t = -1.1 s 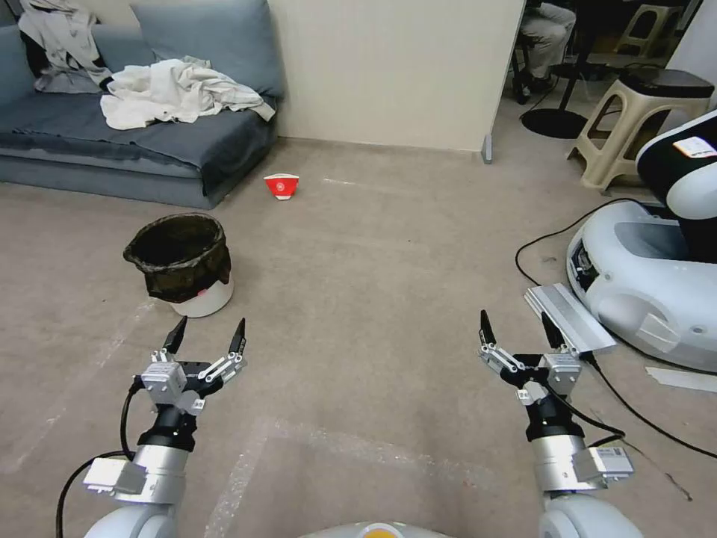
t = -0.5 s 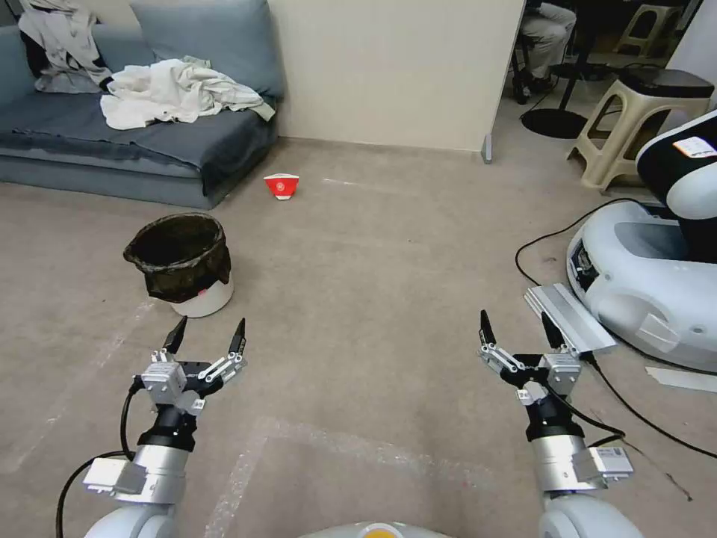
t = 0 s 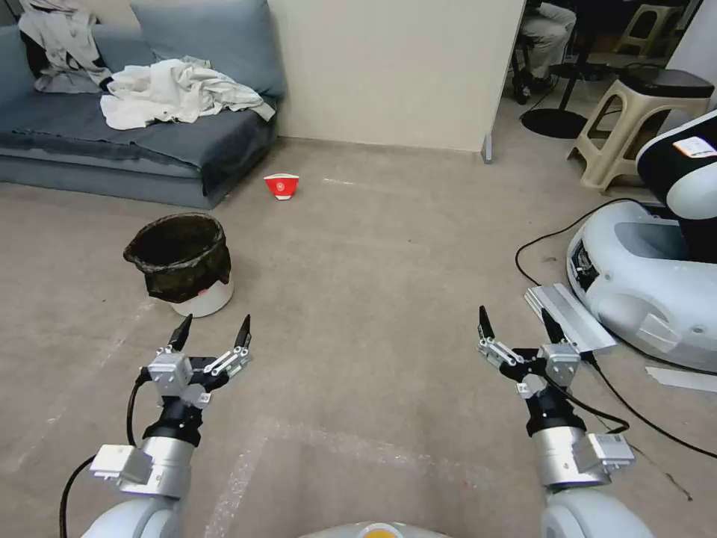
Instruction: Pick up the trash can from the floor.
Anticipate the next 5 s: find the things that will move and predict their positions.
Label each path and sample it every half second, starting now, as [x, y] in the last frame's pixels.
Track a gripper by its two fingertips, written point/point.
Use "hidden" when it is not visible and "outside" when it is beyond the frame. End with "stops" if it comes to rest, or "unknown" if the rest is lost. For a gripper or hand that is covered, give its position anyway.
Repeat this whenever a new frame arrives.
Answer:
white trash can with black liner: [181, 263] [181, 263] [183, 263] [199, 259] [231, 250] [260, 244] [289, 238] [312, 235] [308, 248] [297, 292] [285, 345]
robot's left gripper: [193, 316]/[251, 315] [187, 320]/[249, 316] [184, 321]/[245, 316] [181, 323]/[242, 317] [174, 326]/[236, 319] [170, 326]/[233, 318] [166, 326]/[229, 317] [163, 325]/[227, 316] stops
robot's right gripper: [543, 305]/[482, 303] [555, 295]/[490, 291] [552, 295]/[489, 291] [550, 294]/[487, 290] [547, 292]/[485, 289] [545, 293]/[483, 290] [544, 292]/[482, 289] [538, 291]/[478, 289] [535, 290]/[475, 289] [533, 290]/[472, 290] [529, 285]/[469, 288]

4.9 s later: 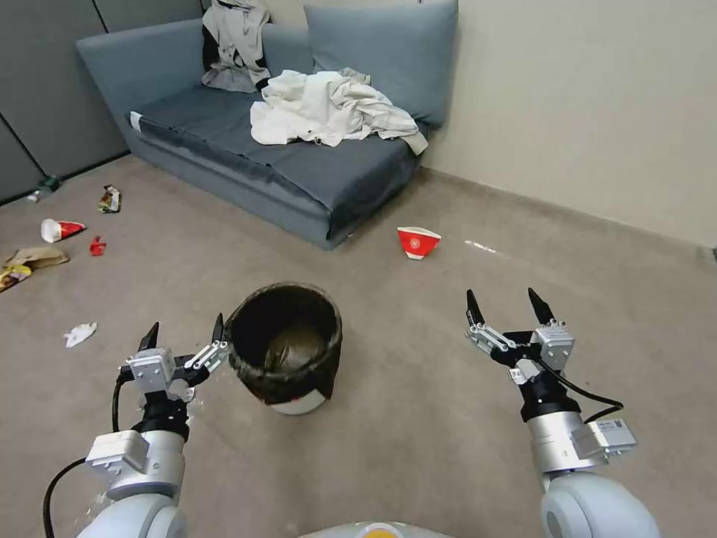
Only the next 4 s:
white trash can with black liner: [286, 346] [285, 339] [285, 337] [285, 337] [285, 337] [284, 333] stops
robot's left gripper: [159, 324]/[223, 314] [161, 325]/[223, 313] [193, 332]/[241, 316] [225, 332]/[268, 318] [236, 337]/[257, 329] [241, 333]/[244, 332] [227, 321]/[230, 319] stops
robot's right gripper: [530, 285]/[469, 288] [529, 285]/[468, 288] [527, 287]/[467, 290] [540, 291]/[478, 293] [541, 292]/[479, 293] [540, 292]/[479, 295] [540, 292]/[478, 295] [548, 287]/[484, 291] [546, 289]/[482, 294]

